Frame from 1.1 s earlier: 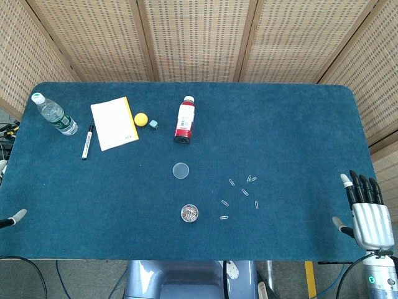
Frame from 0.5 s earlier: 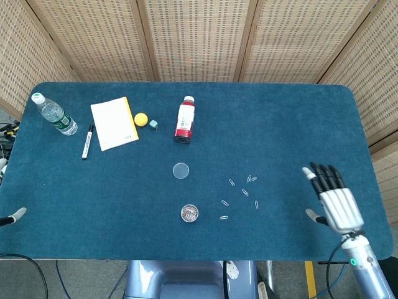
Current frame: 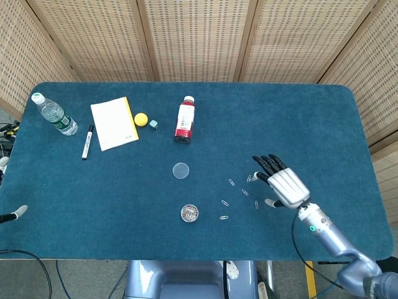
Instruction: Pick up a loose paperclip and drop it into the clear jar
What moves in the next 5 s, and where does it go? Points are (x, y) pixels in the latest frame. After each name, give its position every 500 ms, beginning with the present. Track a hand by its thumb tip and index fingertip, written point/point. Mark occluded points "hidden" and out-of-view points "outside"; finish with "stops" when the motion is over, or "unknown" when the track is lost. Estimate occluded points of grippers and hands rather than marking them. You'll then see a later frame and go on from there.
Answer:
right robot hand: (266, 201)/(254, 178) (249, 196)/(242, 179) (245, 190)/(240, 185) (245, 194)/(241, 190) (242, 199)/(239, 197) (244, 201)/(239, 193) (245, 200)/(240, 190) (243, 198)/(239, 190) stops

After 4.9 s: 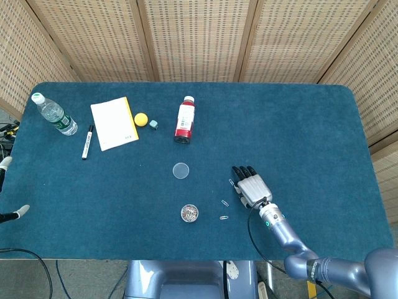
silver paperclip: (241, 196) hidden hidden hidden hidden hidden hidden hidden hidden hidden (190, 213)
right robot hand: (241, 198)/(239, 192) (240, 196)/(239, 193) (240, 195)/(239, 192) (231, 197)/(229, 194) (211, 205)/(208, 203) (192, 210)/(189, 208) (185, 212)/(182, 211) (186, 214)/(183, 212) (188, 214)/(184, 211) (189, 215)/(183, 209) (210, 202)/(198, 183)

